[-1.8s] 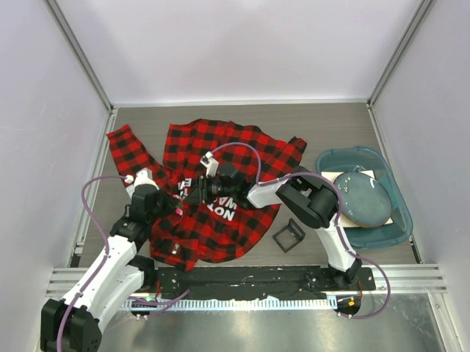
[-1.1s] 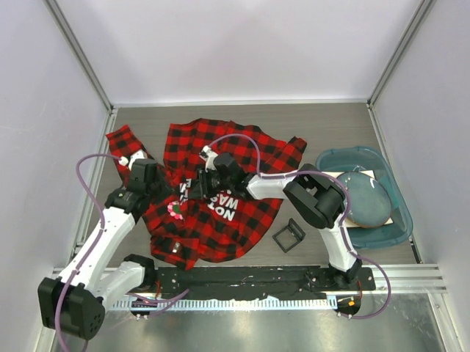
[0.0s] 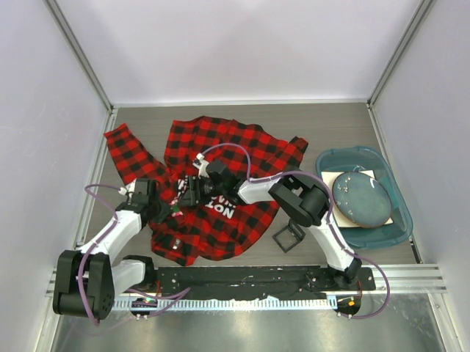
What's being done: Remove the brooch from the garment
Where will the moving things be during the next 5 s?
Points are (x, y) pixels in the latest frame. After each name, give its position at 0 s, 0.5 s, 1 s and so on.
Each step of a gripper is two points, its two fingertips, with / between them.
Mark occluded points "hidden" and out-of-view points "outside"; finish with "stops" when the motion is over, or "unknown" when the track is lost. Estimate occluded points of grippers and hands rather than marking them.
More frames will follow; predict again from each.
robot's left gripper: (170, 213)/(170, 212) (169, 214)/(169, 213) (165, 208)/(168, 203) (166, 207)/(169, 204) (169, 208)/(171, 206) (168, 206)/(171, 204) (168, 205)/(171, 203) (170, 204)/(171, 203) (170, 204)/(170, 204) (171, 205)/(174, 203) (170, 206)/(170, 206)
robot's right gripper: (178, 206)/(186, 205) (179, 206)/(180, 206) (179, 210)/(179, 210) stops

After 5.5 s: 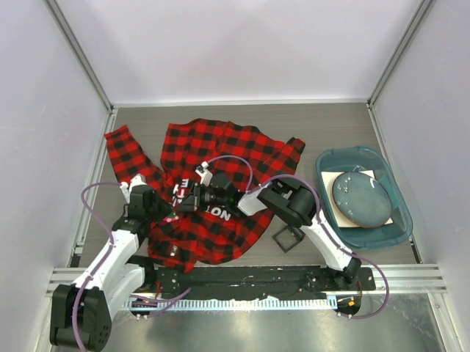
pink flower brooch: (170, 215) (170, 214) (170, 210) (179, 201) (186, 194) (181, 197) (176, 195) (193, 193) (193, 193) hidden hidden
red and black plaid shirt: (207, 188) (207, 187) (207, 185) (209, 180) (211, 177) (211, 177) (210, 179) (211, 175) stops
robot's left gripper: (172, 205)/(172, 205) (171, 209)/(171, 209) (168, 203)/(169, 202) (167, 206)/(173, 202) (165, 195)/(173, 188) (165, 197)/(172, 191) (144, 208)/(151, 199) (161, 196)/(173, 189) (150, 194)/(156, 185) (154, 211)/(159, 202) (153, 210)/(158, 202)
robot's right gripper: (177, 209)/(177, 209) (179, 206)/(179, 206) (179, 204)/(179, 204) (179, 204)/(179, 204) (190, 189)/(192, 188) (205, 194)/(214, 191) (240, 186)/(250, 186) (249, 170)/(262, 169) (187, 190)/(202, 180) (185, 197)/(196, 186) (187, 196)/(195, 187)

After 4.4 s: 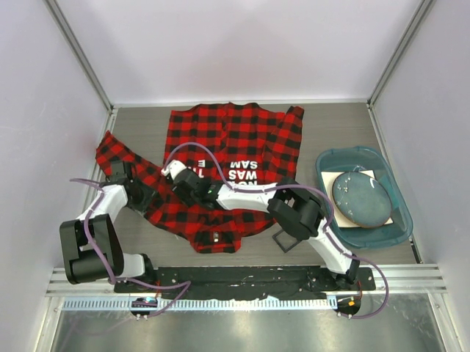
robot's left gripper: (154, 209)/(159, 199) (153, 210)/(158, 201) (152, 208)/(157, 201) (165, 195)/(168, 190) (186, 191)/(188, 189) (184, 194)/(187, 191) (187, 201)/(190, 199) stops
robot's right gripper: (187, 196)/(195, 187) (185, 198)/(197, 186) (189, 188)/(190, 188) (195, 188)/(196, 188) (200, 198)/(200, 198) (202, 202)/(203, 202) (204, 198)/(210, 196) (189, 180)/(200, 175) (196, 191)/(203, 188) (197, 189)/(197, 189) (196, 184)/(196, 184)

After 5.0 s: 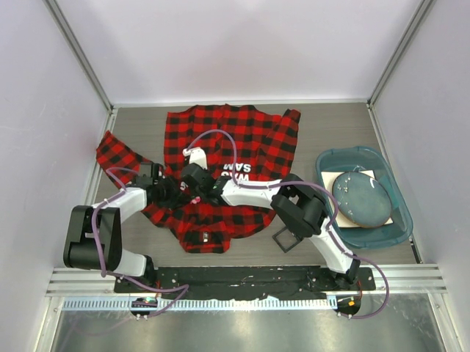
pink flower brooch: (195, 197) (198, 193) (201, 192) (201, 193) (202, 185) (205, 186) (207, 188) (208, 190) (206, 192) stops
robot's left gripper: (187, 202)/(190, 199) (188, 201)/(192, 195) (183, 190)/(186, 185) (195, 192)/(197, 189) (192, 192)/(196, 186) (194, 184)/(196, 182) (198, 191)/(200, 189) (198, 192)/(199, 190) (196, 193)/(198, 191) (195, 196)/(197, 194) (199, 177)/(203, 174)
robot's right gripper: (196, 182)/(196, 182) (197, 172)/(197, 172) (205, 180)/(205, 180) (206, 185)/(206, 185) (206, 169)/(206, 169) (210, 172)/(210, 172) (214, 180)/(219, 181) (206, 184)/(215, 185) (205, 184)/(209, 185) stops

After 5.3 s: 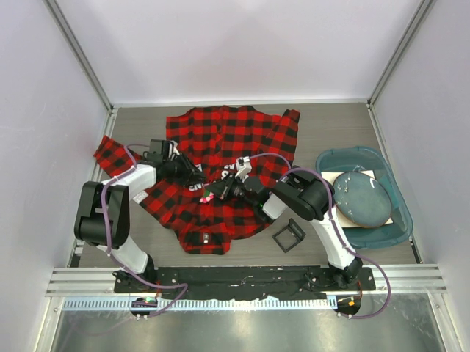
robot's left gripper: (204, 180)/(206, 177) (203, 185)/(206, 181) (204, 182)/(207, 178) (206, 182)/(209, 178) (205, 183)/(210, 178) (200, 183)/(204, 179) (204, 184)/(208, 181) (204, 184)/(209, 180) (206, 183)/(211, 179) (206, 181)/(213, 176) (199, 199)/(201, 197)

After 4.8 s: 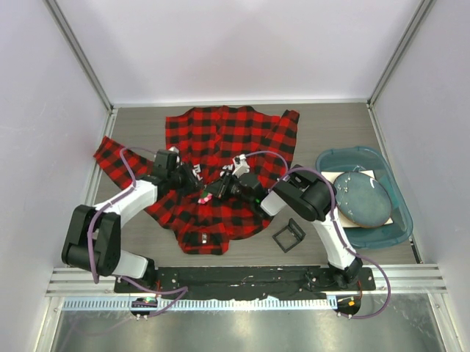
robot's left gripper: (201, 188)/(204, 186) (201, 198)/(202, 197) (203, 196)/(203, 195) stops
robot's right gripper: (205, 188)/(206, 188) (206, 187)/(210, 188) (202, 185)/(212, 186) (205, 184)/(210, 184) (209, 184)/(212, 184) (207, 186)/(213, 186) (207, 185)/(214, 186) (206, 183)/(215, 185) (203, 183)/(215, 184) (209, 187)/(213, 187) (208, 188)/(212, 188)

